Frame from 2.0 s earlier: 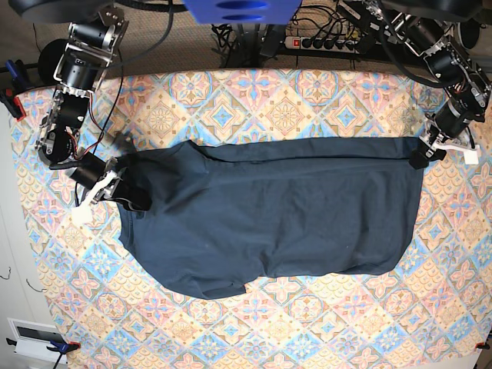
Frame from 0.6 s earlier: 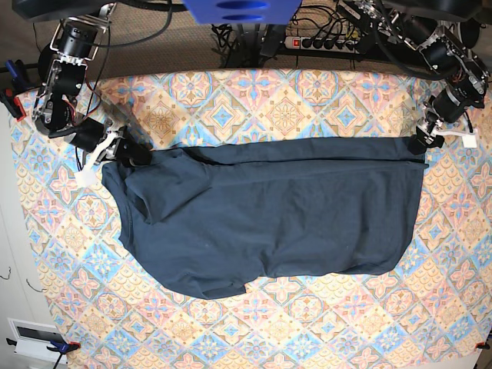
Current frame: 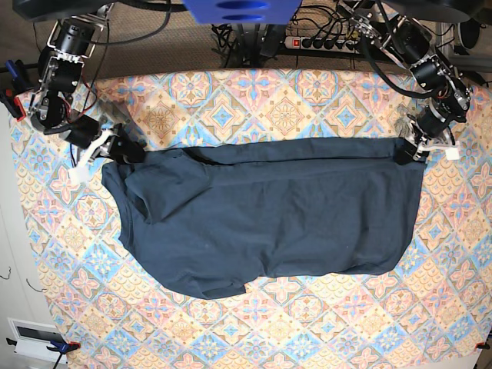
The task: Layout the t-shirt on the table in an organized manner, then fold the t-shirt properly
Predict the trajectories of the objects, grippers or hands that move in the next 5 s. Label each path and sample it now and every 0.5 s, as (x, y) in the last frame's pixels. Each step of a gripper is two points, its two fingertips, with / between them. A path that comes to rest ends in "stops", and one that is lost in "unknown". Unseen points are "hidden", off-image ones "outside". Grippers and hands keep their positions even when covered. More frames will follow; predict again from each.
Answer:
dark blue t-shirt: (266, 211) (269, 209) (269, 209) (270, 208) (271, 208) (271, 207) (272, 206) (277, 195) (271, 165) (271, 158) (271, 154)
robot's left gripper: (395, 151)/(393, 159) (398, 154)/(398, 154) (402, 154)/(402, 154) (402, 151)/(402, 152) (405, 151)/(405, 152) (405, 148)/(404, 149) (404, 144)/(404, 145) (414, 136)/(414, 136) (412, 117)/(411, 117) (416, 104)/(416, 105) (423, 97)/(416, 109)
robot's right gripper: (147, 151)/(139, 153) (120, 136)/(110, 137) (133, 158)/(122, 158) (134, 154)/(123, 153) (122, 146)/(111, 144) (133, 151)/(122, 149) (137, 162)/(126, 160) (128, 153)/(127, 153) (117, 106)/(116, 105) (117, 101)/(116, 100) (107, 96)/(101, 95)

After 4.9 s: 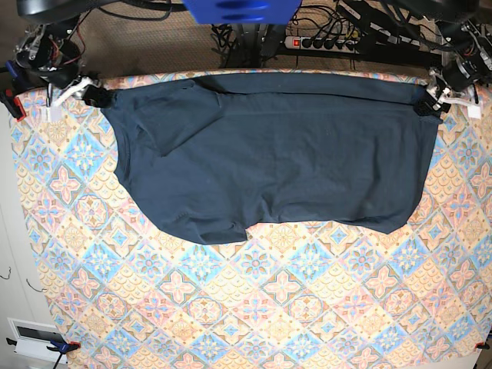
robot's left gripper: (421, 97)/(414, 109) (452, 101)/(447, 114) (462, 184)/(452, 195) (426, 199)/(412, 208) (404, 185)/(402, 185) (423, 196)/(422, 197) (429, 212)/(411, 224) (434, 204)/(412, 218) (423, 195)/(403, 210) (415, 209)/(414, 209) (417, 208)/(417, 208)
robot's right gripper: (111, 96)/(105, 95) (81, 104)/(74, 103) (91, 136)/(83, 136) (95, 155)/(87, 155) (96, 153)/(87, 153) (96, 153)/(88, 154) (100, 153)/(92, 154) (113, 185)/(104, 188) (108, 197)/(99, 200) (111, 225)/(101, 230) (149, 204)/(137, 214)

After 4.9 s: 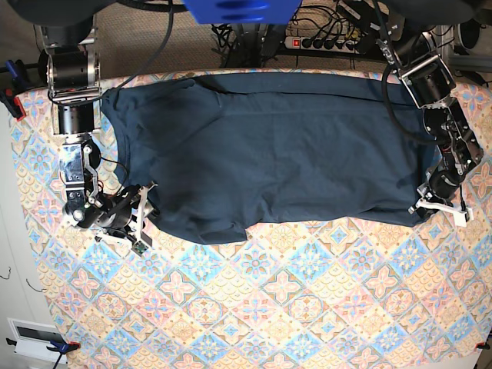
dark blue t-shirt: (271, 153) (271, 153) (271, 153) (271, 153) (270, 156) (268, 166) (269, 156) (270, 147) (274, 143) (275, 140) (270, 138)
robot's left gripper: (418, 209)/(418, 210) (417, 208)/(416, 208) (416, 208)/(416, 208) (416, 207)/(416, 208) (416, 207)/(416, 208) (417, 207)/(416, 208) (443, 178)/(442, 179) (436, 153)/(435, 154) (453, 156)/(452, 156) (472, 156)/(472, 156) (439, 146)/(438, 146)
robot's right gripper: (150, 207)/(138, 217) (144, 216)/(132, 223) (163, 219)/(150, 227) (177, 214)/(164, 220) (169, 215)/(166, 217) (156, 229)/(155, 230) (136, 219)/(135, 220) (126, 186)/(124, 187) (122, 179)/(120, 180) (124, 180)/(122, 181) (128, 161)/(126, 162)

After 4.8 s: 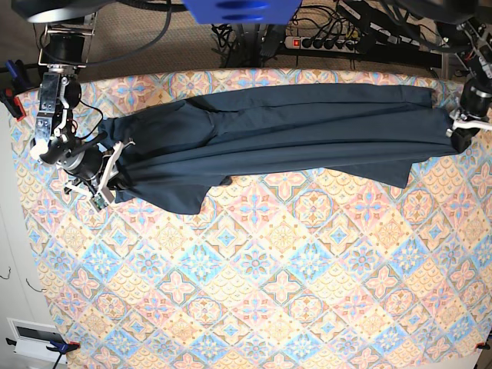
robot's left gripper: (455, 144)/(454, 144) (416, 140)/(416, 140) (429, 128)/(414, 139) (438, 133)/(428, 146) (438, 132)/(428, 145) (439, 133)/(428, 145) (439, 135)/(428, 147) (438, 152)/(425, 164) (416, 129)/(398, 136) (432, 109)/(415, 118) (402, 127)/(386, 135)
robot's right gripper: (124, 177)/(123, 178) (124, 149)/(122, 151) (97, 170)/(82, 179) (140, 197)/(126, 207) (160, 188)/(147, 197) (154, 188)/(153, 188) (167, 152)/(166, 152) (172, 111)/(166, 118) (173, 106)/(157, 126) (170, 127)/(157, 143) (170, 129)/(157, 145)

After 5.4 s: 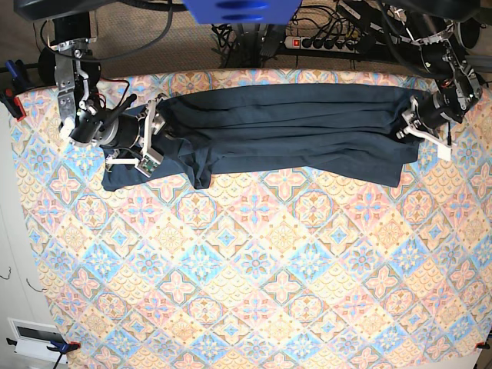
dark blue t-shirt: (264, 134) (303, 142) (293, 146) (274, 145) (265, 145) (265, 145) (265, 144) (265, 142) (264, 142) (255, 139) (251, 138)
robot's left gripper: (394, 134)/(393, 135) (451, 158)/(451, 159) (385, 167)/(385, 167) (337, 147)/(337, 147) (314, 140)/(305, 141) (381, 156)/(372, 159) (305, 138)/(292, 138) (335, 149)/(323, 148) (369, 180)/(363, 187) (274, 158)/(261, 157) (334, 166)/(321, 167)
robot's right gripper: (171, 129)/(157, 145) (166, 132)/(152, 148) (151, 142)/(136, 156) (135, 151)/(119, 164) (133, 152)/(116, 165) (132, 152)/(116, 165) (132, 152)/(116, 165) (132, 152)/(115, 165) (133, 153)/(116, 165) (129, 154)/(112, 167) (127, 146)/(111, 158)

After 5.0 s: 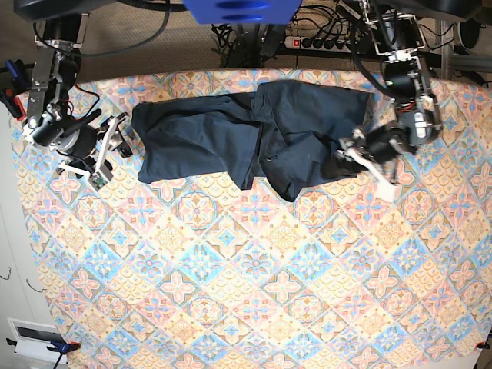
dark blue t-shirt: (251, 138) (252, 138) (254, 138) (256, 138) (212, 157) (204, 173) (218, 170) (236, 162) (242, 158) stops
robot's left gripper: (334, 166)/(321, 167) (373, 164)/(364, 167) (372, 164)/(363, 167) (373, 168)/(363, 172) (373, 168)/(363, 172) (372, 166)/(363, 170) (372, 165)/(363, 169) (367, 165)/(357, 168) (333, 161)/(324, 162) (301, 160)/(291, 159) (304, 164)/(293, 163)
robot's right gripper: (127, 146)/(111, 158) (154, 144)/(140, 151) (166, 135)/(153, 139) (176, 133)/(174, 134) (122, 182)/(120, 182) (125, 210)/(124, 211) (225, 184)/(223, 185) (257, 143)/(250, 161) (223, 191)/(213, 205) (215, 160)/(211, 165) (242, 121)/(240, 127)

